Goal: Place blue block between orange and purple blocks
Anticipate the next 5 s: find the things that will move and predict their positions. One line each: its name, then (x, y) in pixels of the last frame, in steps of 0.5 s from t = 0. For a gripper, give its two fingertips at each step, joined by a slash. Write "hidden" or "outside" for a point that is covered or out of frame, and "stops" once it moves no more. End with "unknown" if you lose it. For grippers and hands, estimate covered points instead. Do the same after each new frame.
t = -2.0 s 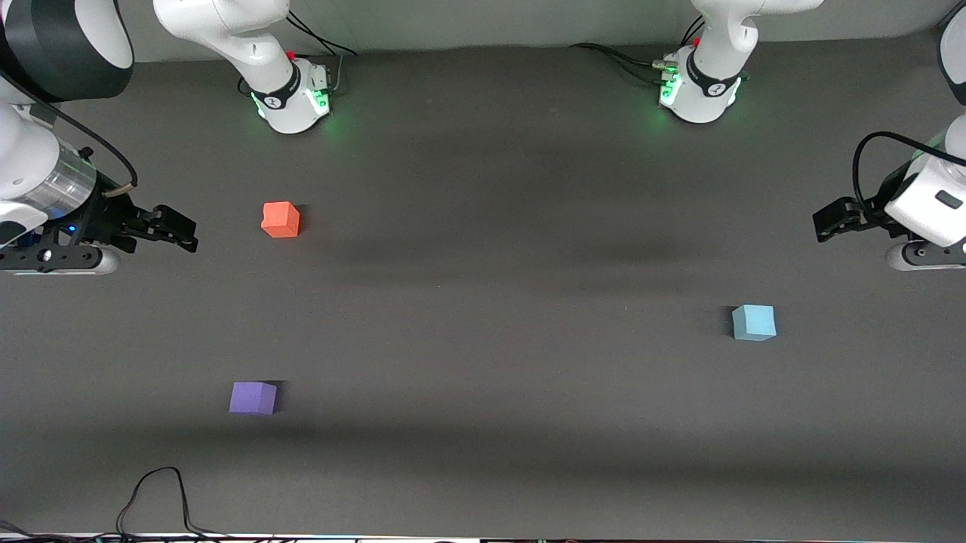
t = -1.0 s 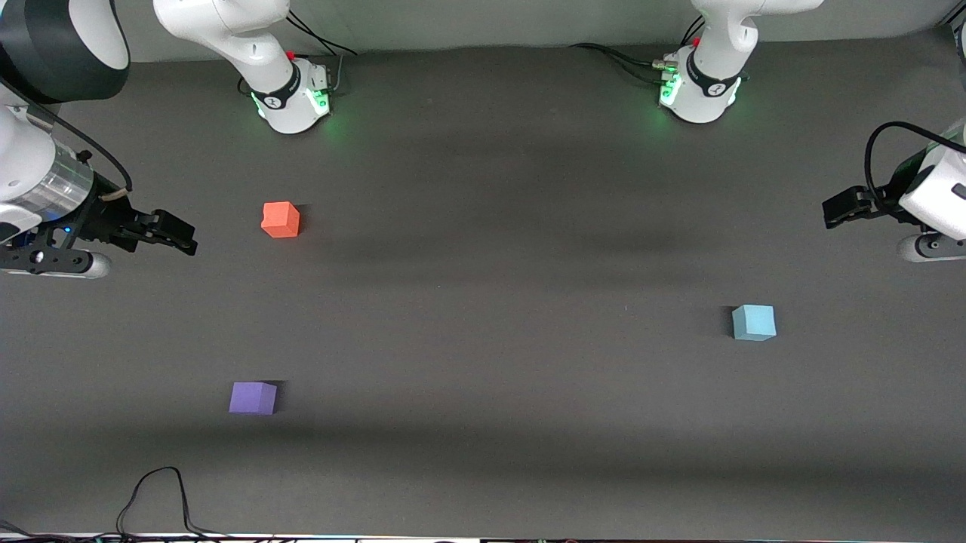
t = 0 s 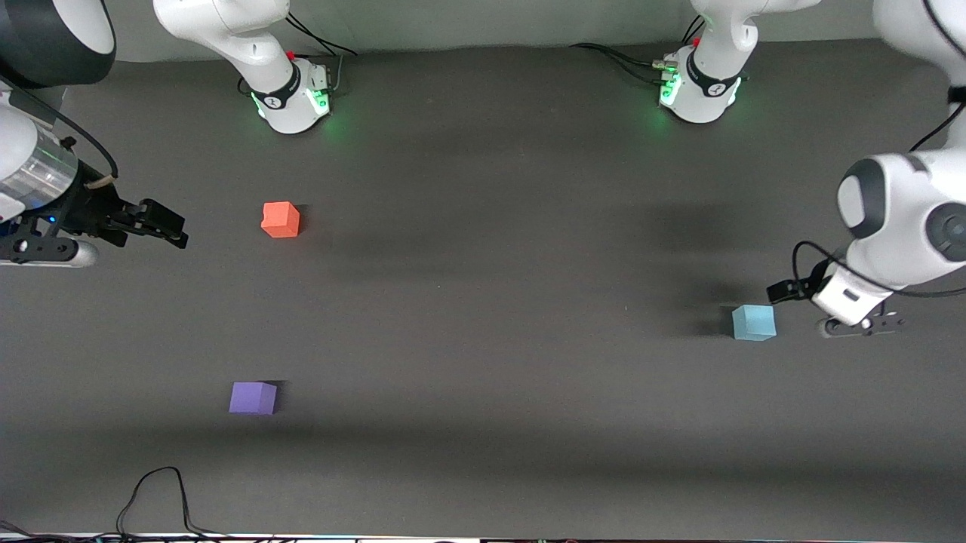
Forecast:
light blue block: (753, 323) (753, 323) (755, 323) (758, 324) (809, 263) (842, 181) (640, 178) (475, 224) (450, 243) (447, 250) hidden
robot's left gripper: (773, 300)/(820, 295) (744, 318)/(786, 314) (735, 325)/(775, 320) (740, 325)/(767, 323) (782, 273)/(810, 271) (820, 179)/(853, 177) (630, 178)/(661, 170) (457, 221)/(482, 210) (434, 250)/(455, 242) (423, 254)/(459, 241) (462, 262)/(503, 243)
robot's right gripper: (128, 241)/(183, 243) (124, 239)/(178, 240) (123, 243)/(176, 243) (118, 243)/(170, 244) (125, 242)/(178, 241) (129, 242)/(182, 240) (131, 241)/(185, 240) (132, 242)/(185, 240) (129, 242)/(181, 241) (134, 245)/(185, 244) (154, 245)/(206, 241)

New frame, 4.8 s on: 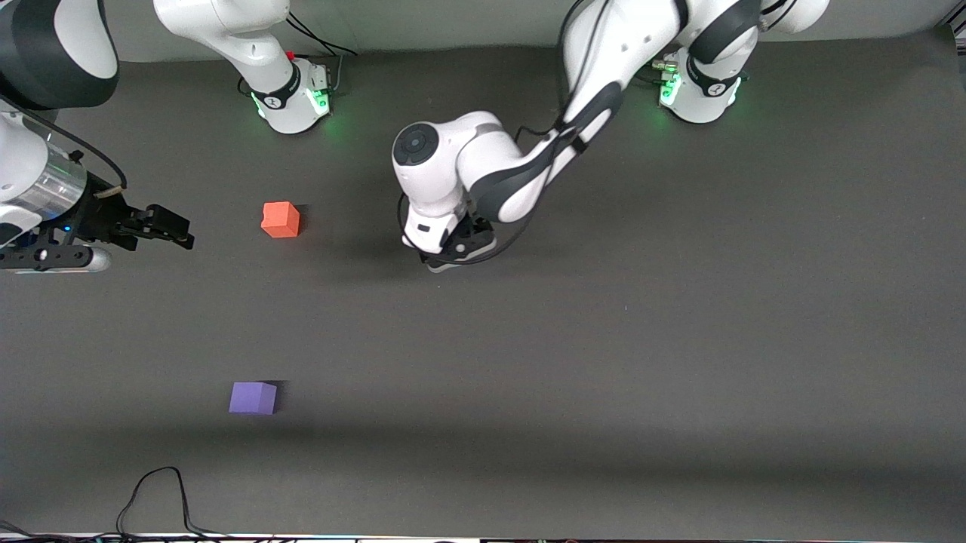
light blue block: hidden (447, 250) (447, 250) (447, 250) (447, 250) (447, 250) (447, 250) (446, 251) (397, 262) (326, 277) (258, 291)
robot's left gripper: (439, 260)/(478, 243) (564, 275)/(616, 257) (737, 263)/(799, 251) (771, 240)/(832, 232) (790, 230)/(853, 223) (796, 226)/(860, 223) (792, 223)/(856, 221) (787, 223)/(851, 221) stops
robot's right gripper: (139, 245)/(190, 243) (215, 247)/(268, 237) (338, 251)/(383, 235) (394, 238)/(436, 228) (417, 247)/(455, 238) (420, 248)/(457, 241) (424, 248)/(461, 242) (429, 249)/(458, 245) (432, 250)/(453, 246) (361, 269)/(385, 267) (242, 286)/(265, 286)

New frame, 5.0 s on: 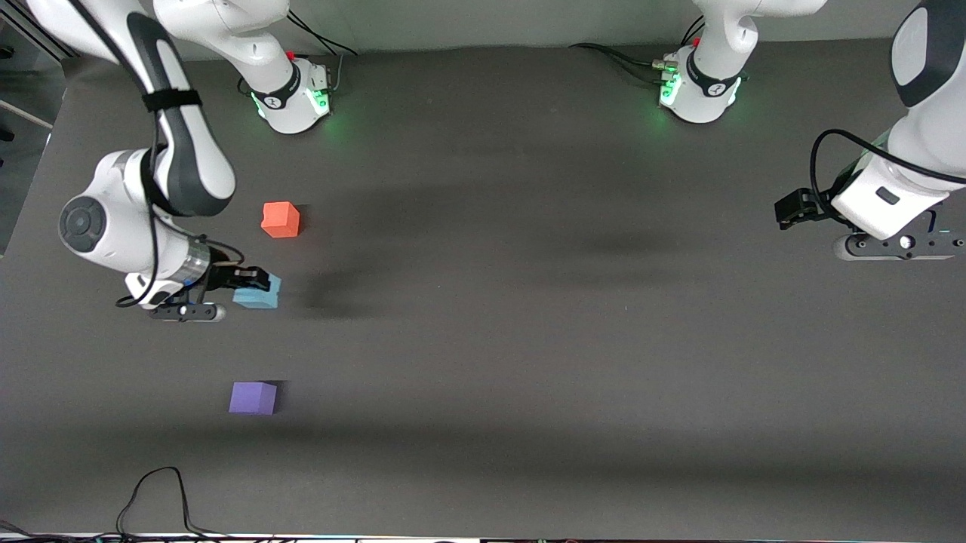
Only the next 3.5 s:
robot's left gripper: (783, 225)/(846, 223) (783, 224)/(846, 223) (784, 221)/(847, 220) (784, 208)/(849, 207) (769, 198)/(835, 198) stops
robot's right gripper: (244, 286)/(267, 286) (251, 297)/(272, 297) (255, 299)/(275, 300) (256, 301)/(276, 301) (245, 302)/(281, 303) (216, 298)/(257, 296) (154, 235)/(204, 228) (154, 203)/(207, 196)

